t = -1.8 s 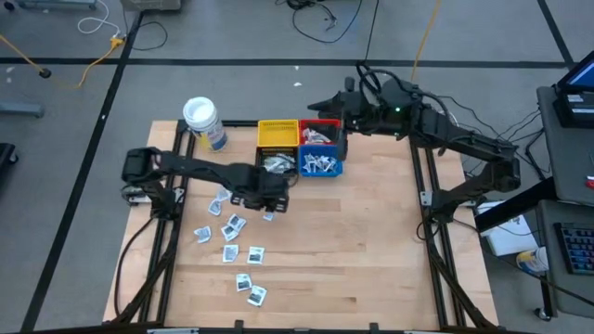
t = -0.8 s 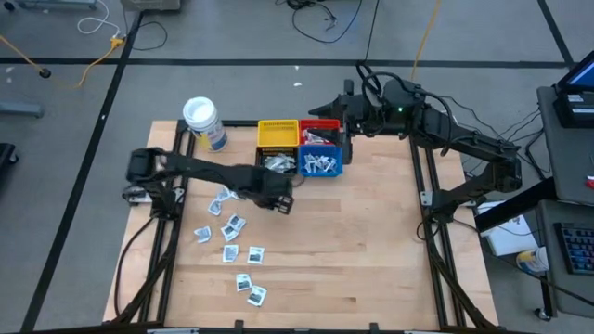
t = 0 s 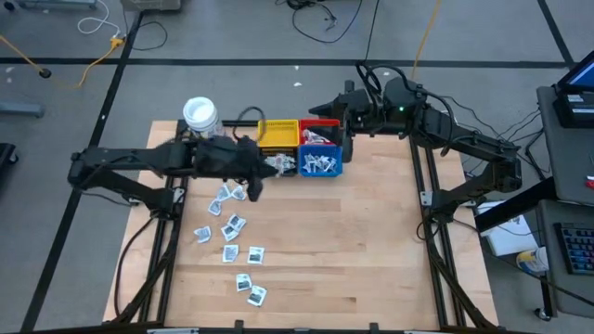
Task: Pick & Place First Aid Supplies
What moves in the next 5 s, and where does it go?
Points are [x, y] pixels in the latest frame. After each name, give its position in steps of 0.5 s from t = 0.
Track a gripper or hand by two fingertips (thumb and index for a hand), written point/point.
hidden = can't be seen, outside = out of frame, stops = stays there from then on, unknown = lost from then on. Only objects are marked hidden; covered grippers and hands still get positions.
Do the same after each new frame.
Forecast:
white first aid packet: [280, 163] [274, 145] [284, 133] [294, 131] [297, 132] [302, 133] [306, 134] [309, 136] stops
robot's left gripper: [279, 170]/[279, 170] [270, 150]/[270, 150] [290, 141]/[290, 141] [297, 135]/[297, 135] [290, 136]/[291, 141] [283, 141]/[284, 149] stops
robot's right gripper: [307, 126]/[309, 112] [307, 122]/[308, 109] [294, 134]/[295, 122] [293, 138]/[293, 129] [296, 138]/[296, 138] [307, 151]/[307, 151] [324, 163]/[324, 163] [323, 137]/[323, 137] [329, 121]/[329, 121] [322, 137]/[322, 137] [311, 128]/[313, 118]

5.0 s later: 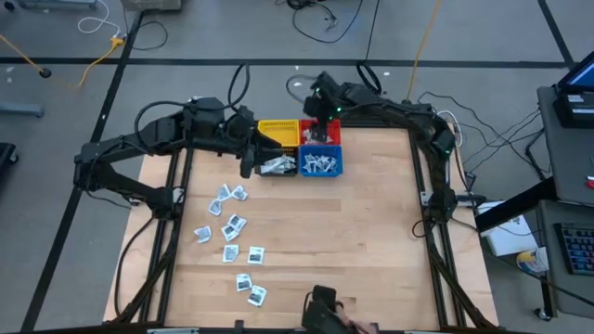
robot's left gripper: [282, 144]/[283, 152] [283, 136]/[285, 143] [283, 135]/[285, 143] [285, 139]/[287, 146] [292, 140]/[294, 147] [299, 144]/[301, 152] [296, 160]/[296, 167] [267, 189]/[267, 197] [236, 188]/[237, 197] [229, 179]/[232, 188] [226, 195]/[230, 203]
robot's right gripper: [311, 128]/[313, 118] [297, 131]/[302, 119] [340, 149]/[347, 137] [367, 161]/[373, 151] [382, 149]/[391, 140] [385, 154]/[393, 145] [381, 157]/[389, 149] stops

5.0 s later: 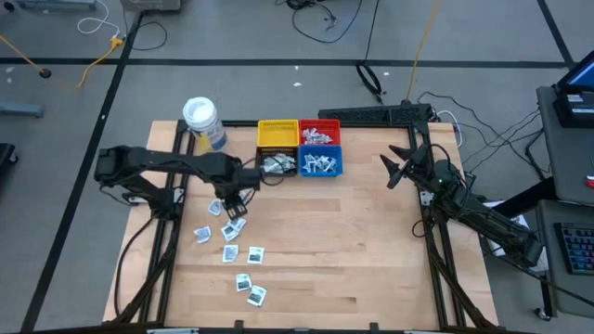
white packet with dark label: [237, 223] [237, 223] [237, 223] [239, 225] [231, 219] [227, 208] [227, 180] [240, 150] [260, 131] [273, 131] [278, 137]
hand on the left: outside outside outside outside outside outside outside [228, 328]/[200, 307] [247, 315]/[217, 294] [269, 307]/[241, 286] [274, 305]/[246, 286]
robot's left gripper: [226, 195]/[230, 203] [228, 212]/[234, 218] [232, 217]/[237, 224] [237, 220]/[237, 221] [238, 209]/[238, 209] [226, 201]/[226, 201] [231, 172]/[231, 172] [235, 149]/[235, 149] [262, 126]/[262, 126] [274, 132]/[274, 132] [277, 128]/[281, 132]

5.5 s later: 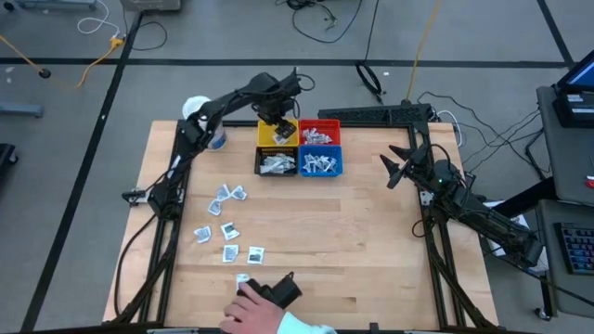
white packet with dark label: [239, 193] [239, 193] [239, 193] [239, 193] hidden hidden hidden hidden hidden [254, 164] [265, 144]
hand on the left: [270, 303]/[240, 285] [259, 310]/[226, 286] outside outside outside outside outside outside outside outside [251, 322]/[222, 302]
robot's left gripper: [270, 126]/[280, 134] [264, 127]/[274, 133] [260, 146]/[269, 153] [240, 173]/[246, 184] [231, 185]/[236, 196] [238, 193]/[242, 204] [239, 197]/[240, 201] [233, 199]/[234, 200] [234, 190]/[234, 190] [244, 174]/[244, 174] [265, 140]/[265, 140]

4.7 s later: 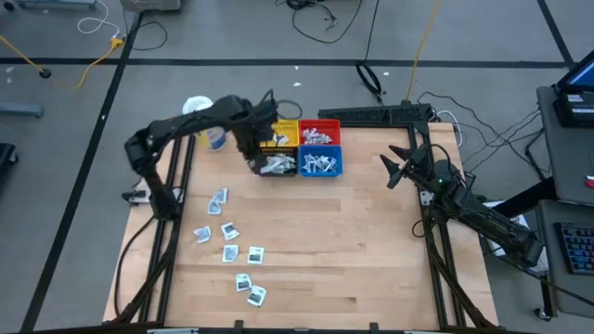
white packet with dark label: [254, 164] [272, 130] [277, 136] stops
hand on the left: outside [251, 322]/[222, 302] [273, 309]/[245, 290] [275, 306]/[248, 288] [261, 299]/[223, 294] outside outside outside outside outside outside
robot's left gripper: [253, 160]/[253, 160] [270, 129]/[270, 129] [278, 134]/[278, 135] [280, 133]/[284, 137] [276, 125]/[284, 133] [262, 137]/[272, 145] [249, 170]/[259, 179] [225, 199]/[234, 210] [217, 212]/[226, 224] [222, 222]/[230, 234] [228, 229]/[229, 230]

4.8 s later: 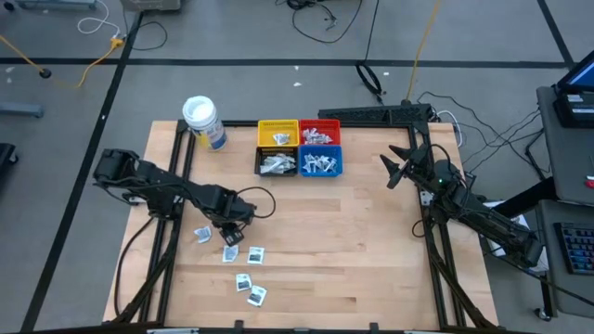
white packet with dark label: hidden hidden [229, 215] [229, 202] [246, 173] [262, 145] [271, 137] stops
hand on the left: outside outside outside outside outside [240, 327]/[209, 308] [254, 311]/[224, 299] [265, 299]/[236, 292] [266, 298]/[238, 291] [260, 302]/[231, 300] [251, 310]/[218, 317]
robot's left gripper: [225, 225]/[230, 232] [229, 230]/[229, 230] [228, 217]/[229, 217] [226, 201]/[227, 201] [243, 174]/[243, 174] [260, 145]/[260, 146] [266, 129]/[267, 129] [272, 135]/[273, 135] [271, 132]/[279, 137] [267, 129]/[278, 137] [264, 132]/[273, 141]

